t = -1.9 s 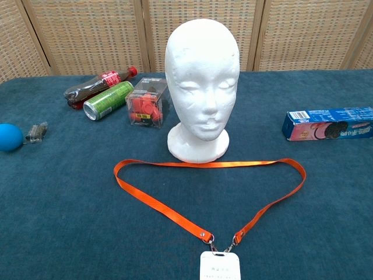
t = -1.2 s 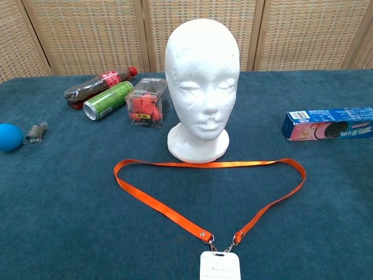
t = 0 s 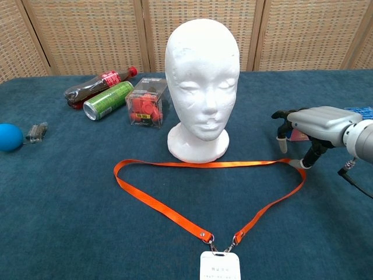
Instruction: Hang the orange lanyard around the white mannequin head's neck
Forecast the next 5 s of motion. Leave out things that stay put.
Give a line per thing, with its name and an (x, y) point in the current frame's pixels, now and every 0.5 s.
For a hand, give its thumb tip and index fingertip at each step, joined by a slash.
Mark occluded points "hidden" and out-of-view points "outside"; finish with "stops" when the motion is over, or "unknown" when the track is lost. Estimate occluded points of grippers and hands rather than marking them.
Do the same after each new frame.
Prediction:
orange lanyard with white badge: (211, 213) (211, 213) (211, 213) (212, 212) (214, 210) (214, 210) (214, 210) (214, 210) (214, 210) (214, 198) (215, 144)
left robot hand: outside outside outside outside (90, 150)/(106, 117) (137, 158)/(145, 142) (144, 162)/(148, 153) (144, 163)/(147, 157) (140, 155)/(142, 151) (131, 124)/(134, 120) (123, 61)/(124, 57)
right robot hand: (290, 162)/(284, 152) (284, 162)/(280, 156) (283, 158)/(281, 156) (283, 153)/(282, 150) (289, 149)/(287, 146) (289, 147)/(287, 144) (288, 147)/(286, 144) (289, 145)/(287, 142) (292, 146)/(289, 143) (294, 124)/(290, 121) (297, 44)/(293, 42)

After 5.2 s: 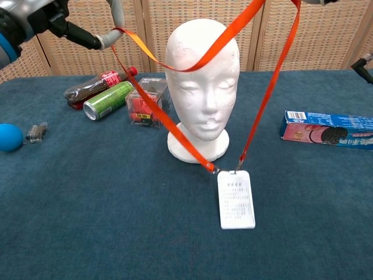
orange lanyard with white badge: (216, 113) (215, 84) (212, 95) (206, 139) (204, 141) (204, 141) (204, 141) (204, 141) (205, 146) (208, 161) (211, 180)
white mannequin head: (201, 90) (201, 90) (201, 90) (202, 90) (202, 90) (202, 90) (202, 90) (204, 91) (209, 91) (204, 91) (202, 90)
left robot hand: (121, 32)/(121, 28) (122, 27)/(121, 23) (126, 40)/(124, 26) (125, 57)/(120, 5) (96, 44)/(87, 0) outside outside outside outside outside outside
right robot hand: (300, 0)/(295, 0) outside (291, 6)/(288, 0) (285, 26)/(286, 0) (311, 8)/(312, 0) outside (341, 152)/(307, 117) (286, 181)/(260, 154) (278, 189)/(253, 166) (285, 214)/(254, 192) (290, 232)/(250, 212)

